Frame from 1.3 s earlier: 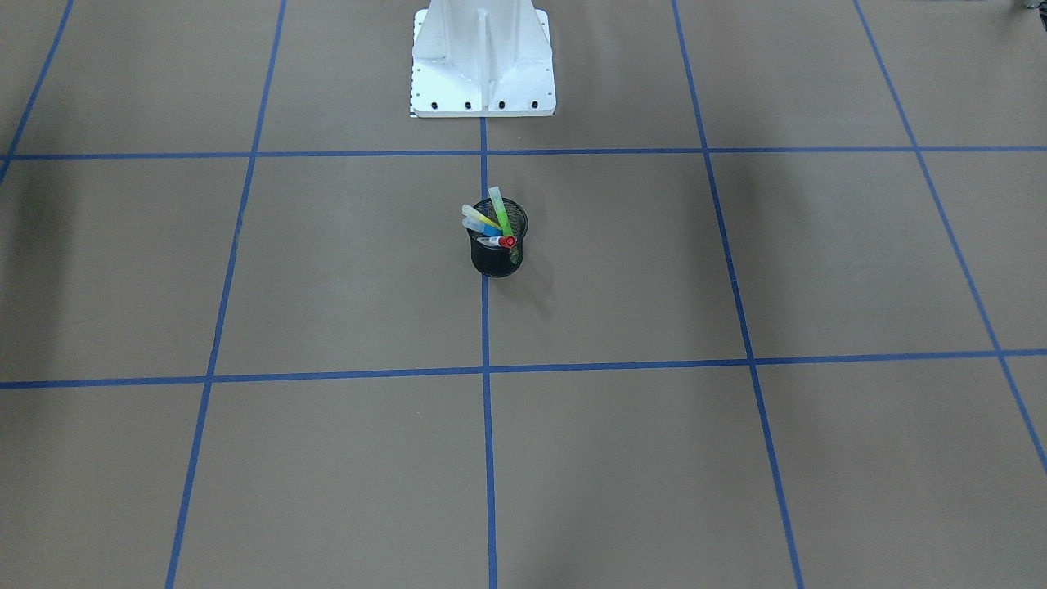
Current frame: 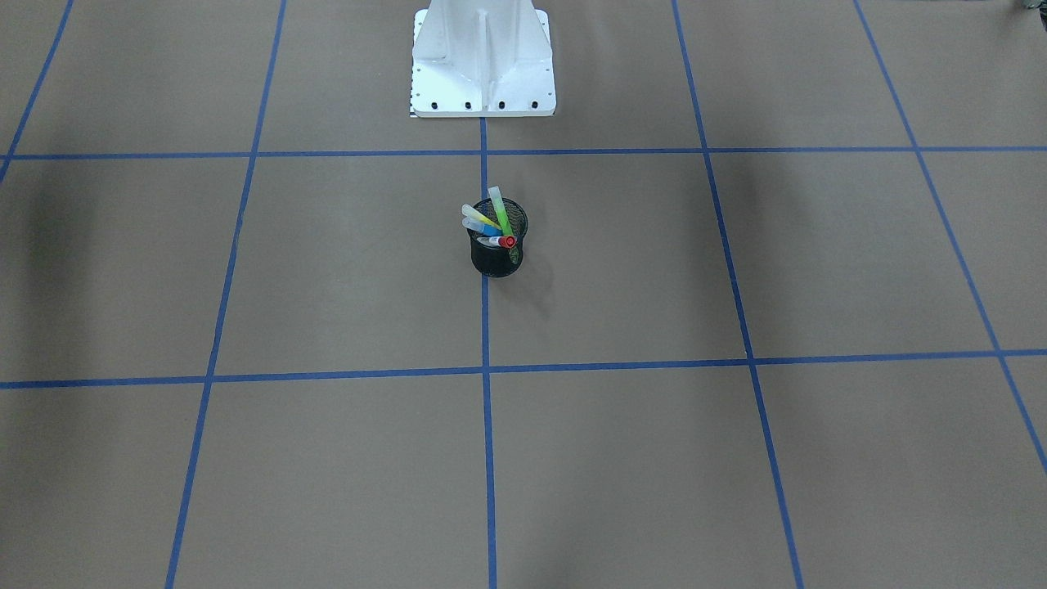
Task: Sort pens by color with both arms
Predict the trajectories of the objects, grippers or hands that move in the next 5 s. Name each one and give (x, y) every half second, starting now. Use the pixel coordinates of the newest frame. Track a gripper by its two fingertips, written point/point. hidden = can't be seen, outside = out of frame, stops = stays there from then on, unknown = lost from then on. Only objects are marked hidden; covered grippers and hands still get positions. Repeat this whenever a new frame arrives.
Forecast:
robot's right gripper: outside (3, 337)/outside (153, 333)/(79, 352) (291, 324)/(226, 341) (389, 293)/(328, 305) (449, 269)/(387, 283) (482, 248)/(424, 262) (489, 241)/(439, 250) (487, 242)/(443, 246) (489, 234)/(451, 237) (490, 229)/(457, 231)

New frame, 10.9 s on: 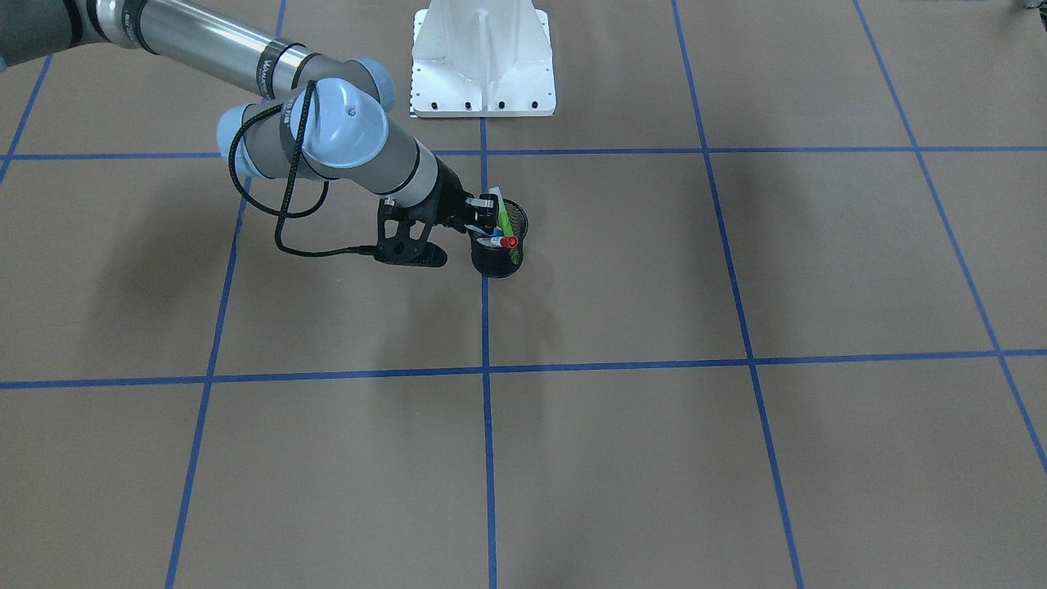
blue pen: (489, 232) (491, 232) (493, 232) (495, 232) (496, 232) (496, 231) (496, 230) (496, 224) (472, 214) (447, 204) (423, 253)
robot's right gripper: (491, 230)/(466, 229) (491, 230)/(469, 229) (491, 230)/(469, 229) (490, 230)/(472, 229) (489, 230)/(471, 230) (485, 230)/(474, 230) (486, 229)/(476, 229) (487, 222)/(477, 222) (467, 215)/(457, 215) (431, 201)/(420, 201) (379, 226)/(369, 225)

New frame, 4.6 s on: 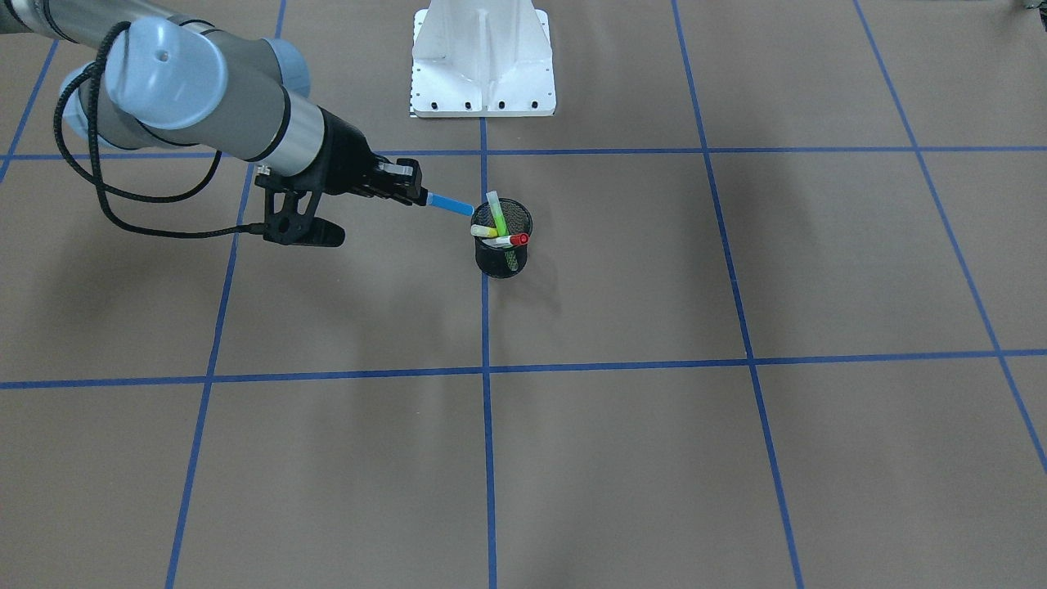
blue pen: (443, 203) (419, 262) (395, 322) (378, 374) (402, 380) (426, 385) (425, 387) (419, 388) stops
robot's left gripper: outside outside (1002, 249)/(945, 232) (798, 239)/(737, 231) (675, 230)/(614, 225) (628, 237)/(568, 232) (594, 241)/(534, 236) (576, 236)/(519, 231) (563, 232)/(506, 226) (550, 234)/(498, 229) (543, 236)/(497, 229)
robot's right gripper: (424, 201)/(414, 201) (367, 238)/(357, 237) (335, 320)/(324, 318) (365, 352)/(352, 350) (414, 366)/(401, 364) (431, 367)/(419, 366) (428, 364)/(416, 363) (429, 355)/(416, 354) (435, 349)/(412, 348) (430, 349)/(381, 350) (393, 353)/(344, 357)

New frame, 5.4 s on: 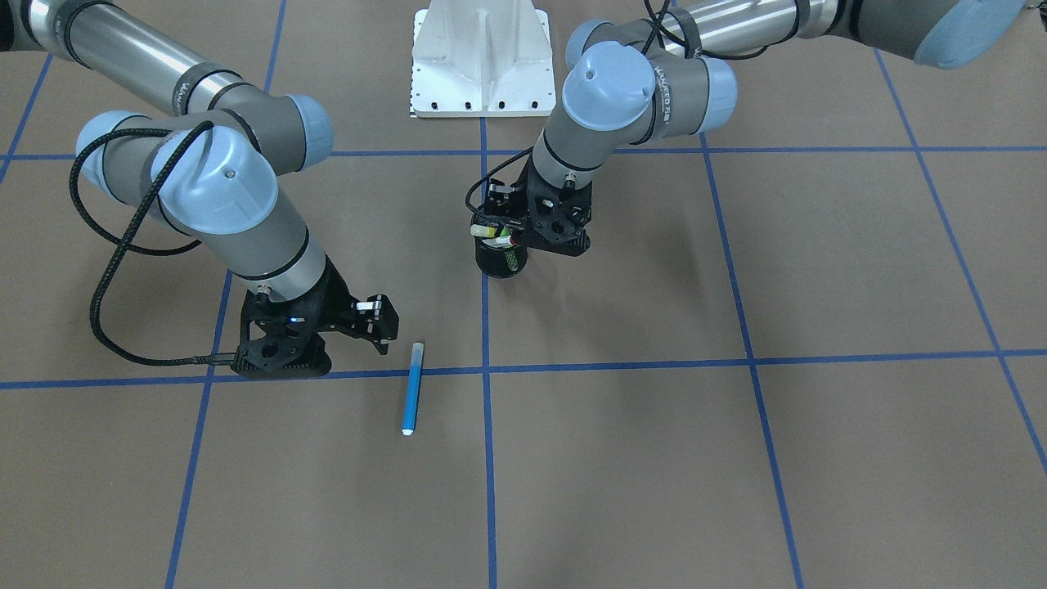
white marker with red cap: (505, 240) (505, 240) (505, 240) (505, 240) (505, 240) (505, 240) hidden hidden hidden hidden (501, 219)
robot's left gripper: (537, 241)/(497, 232) (530, 242)/(497, 233) (528, 242)/(499, 233) (523, 240)/(495, 229) (521, 241)/(495, 231) (523, 244)/(498, 236) (523, 250)/(499, 243) (518, 250)/(500, 245) (512, 248)/(501, 245) (502, 235)/(491, 231) (502, 224)/(490, 220)
robot's right gripper: (383, 350)/(327, 353) (380, 348)/(312, 351) (378, 350)/(310, 352) (376, 351)/(309, 353) (376, 351)/(308, 353) (376, 352)/(309, 354) (376, 353)/(308, 354) (375, 353)/(307, 354) (373, 355)/(305, 356) (374, 355)/(306, 356) (382, 353)/(314, 354)

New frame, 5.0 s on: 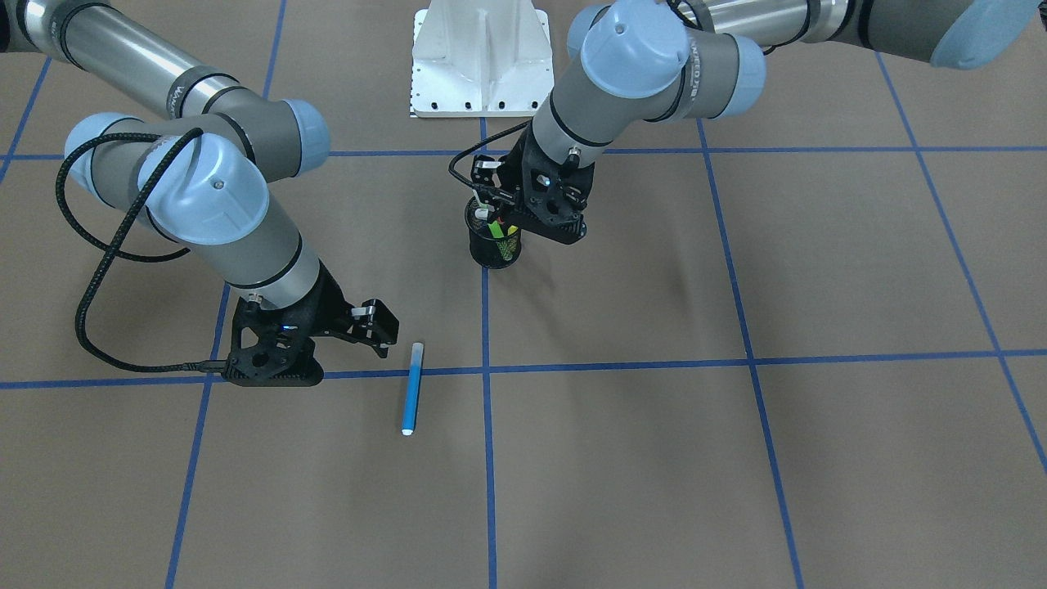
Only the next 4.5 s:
white marker with red cap: (501, 219) (514, 230) (507, 286) (501, 342) (493, 385) (485, 391) (473, 399) (458, 408) (441, 414) (427, 414)
robot's left gripper: (502, 224)/(490, 220) (518, 249)/(506, 245) (514, 333)/(501, 330) (514, 383)/(500, 381) (497, 398)/(483, 396) (493, 399)/(479, 397) (478, 385)/(465, 383) (475, 377)/(461, 375) (483, 373)/(445, 368) (533, 364)/(488, 356)
robot's right gripper: (383, 353)/(315, 354) (395, 342)/(327, 345) (433, 322)/(368, 324) (442, 284)/(378, 287) (451, 254)/(390, 253) (463, 237)/(403, 233) (469, 231)/(410, 228) (470, 230)/(410, 227) (472, 229)/(412, 226) (490, 218)/(429, 219)

